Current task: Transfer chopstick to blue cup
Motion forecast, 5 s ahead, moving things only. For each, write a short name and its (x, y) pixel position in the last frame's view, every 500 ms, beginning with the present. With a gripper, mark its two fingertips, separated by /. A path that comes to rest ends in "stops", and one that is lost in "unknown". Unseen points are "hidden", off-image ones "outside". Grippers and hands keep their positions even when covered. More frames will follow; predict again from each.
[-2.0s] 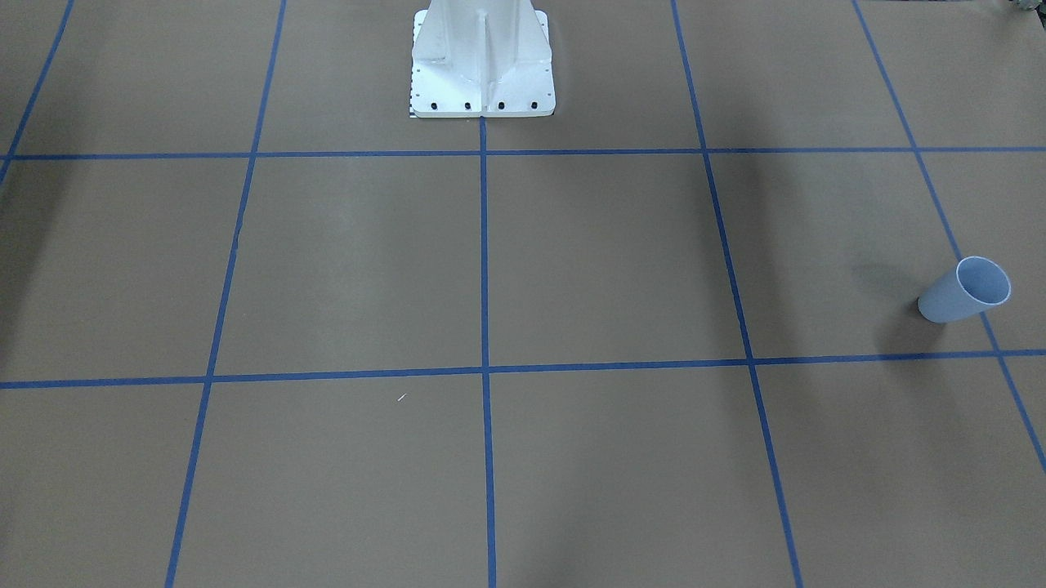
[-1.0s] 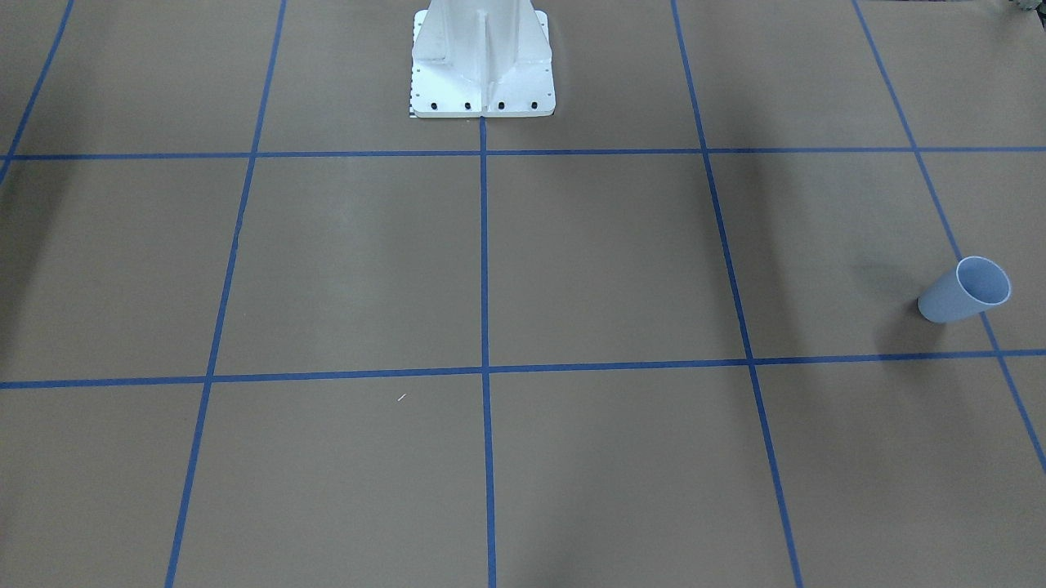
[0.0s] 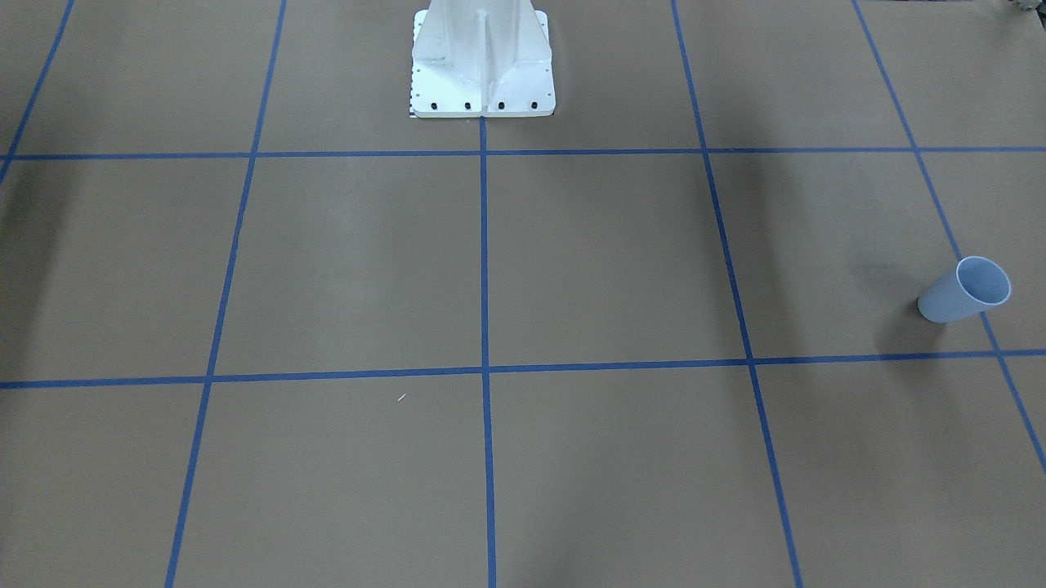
blue cup: (963, 291) (963, 291) (963, 291) (962, 291) (960, 293) (959, 295) (916, 307) (812, 336) (710, 356) (615, 339) (520, 321)
robot's left gripper: outside outside outside/(1009, 279) (1044, 284)/(992, 286) (1028, 283)/(977, 285) (1006, 286)/(984, 288) (985, 294)/(982, 294) (962, 340)/(960, 340) (721, 341)/(719, 342) (563, 303)/(561, 304) (520, 300)/(517, 301)

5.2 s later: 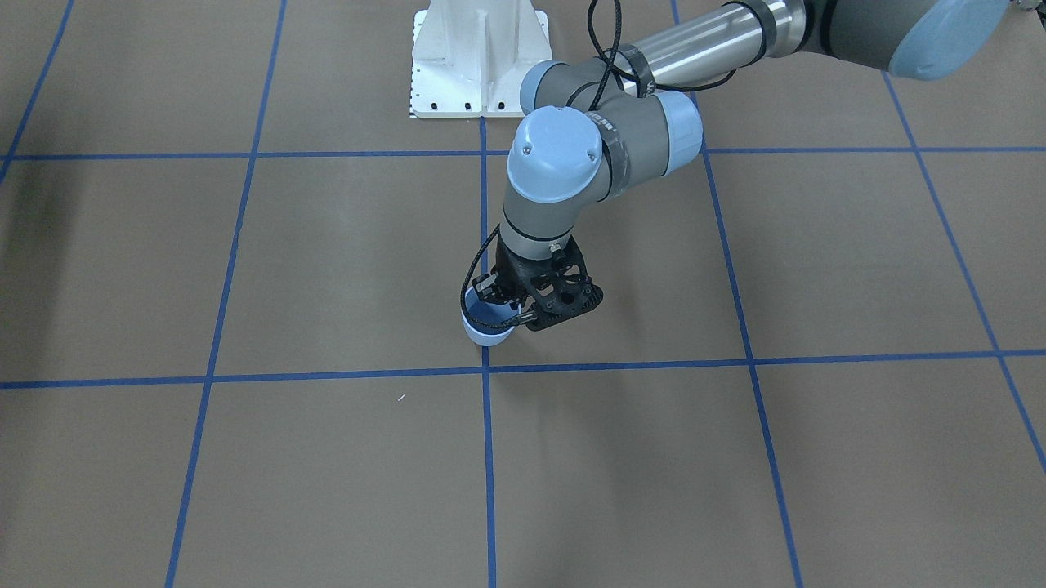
robot's left gripper: (517, 301)/(514, 302) (515, 299)/(505, 302) (577, 277)/(517, 298) (640, 265)/(579, 284) (660, 267)/(598, 286) (664, 269)/(602, 288) (664, 269)/(603, 288) (665, 269)/(603, 288) (668, 267)/(607, 287) (670, 264)/(608, 283) (667, 260)/(605, 278)

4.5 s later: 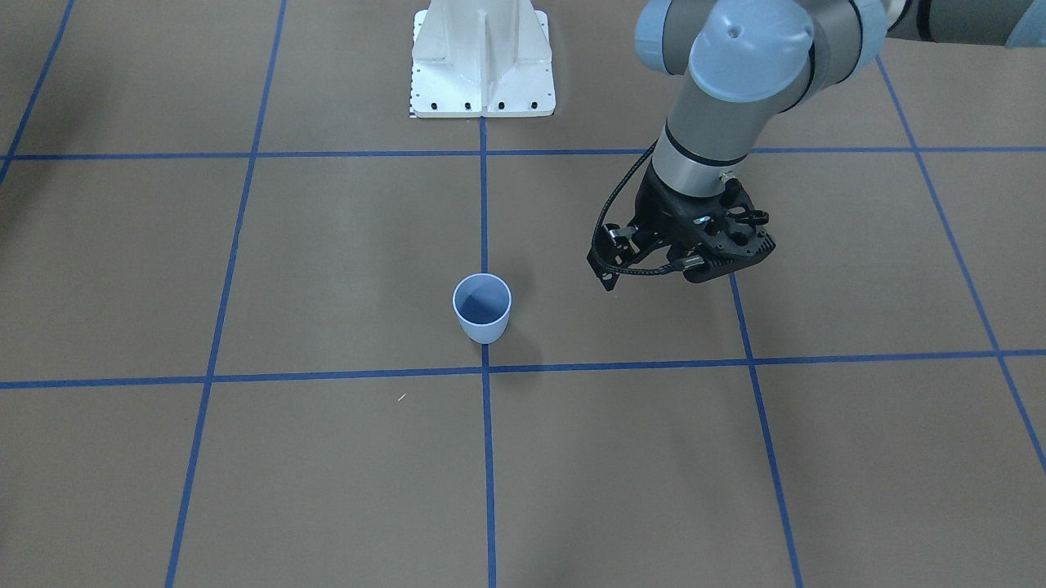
pink chopstick: hidden hidden hidden hidden hidden hidden hidden hidden (340, 245) (386, 238) (438, 230)
robot's left gripper: (670, 264)/(608, 283) (667, 260)/(605, 279) (666, 259)/(604, 277) (666, 258)/(604, 276) (665, 256)/(603, 273) (681, 254)/(620, 272) (709, 249)/(651, 268) (729, 251)/(671, 272) (777, 263)/(719, 283) (813, 270)/(753, 288) (824, 272)/(763, 290)
robot's right gripper: outside outside outside outside outside outside outside (24, 224)/(16, 223) (320, 172)/(313, 171) (438, 137)/(431, 136) (467, 157)/(460, 156)

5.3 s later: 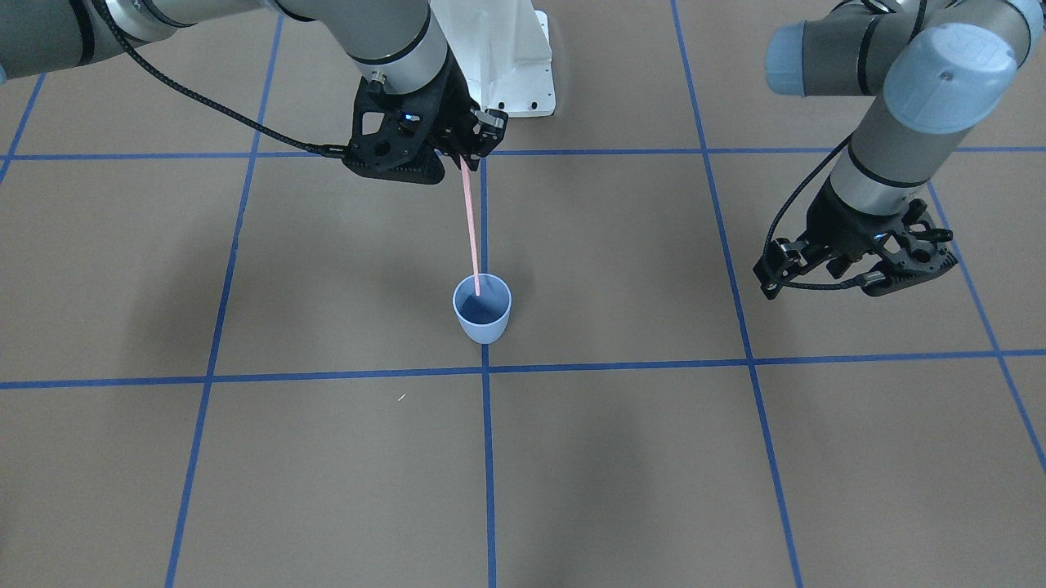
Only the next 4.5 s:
pink chopstick: (471, 225) (474, 239) (477, 252) (480, 265) stops
robot's left gripper: (828, 275)/(768, 293) (833, 278)/(772, 296) (839, 279)/(778, 298) (904, 282)/(839, 296) outside/(1000, 268) outside outside stops
robot's right gripper: (474, 162)/(468, 161) (484, 192)/(478, 191) (498, 224)/(452, 223) (380, 269)/(308, 281) (98, 310)/(6, 328) outside outside outside outside outside

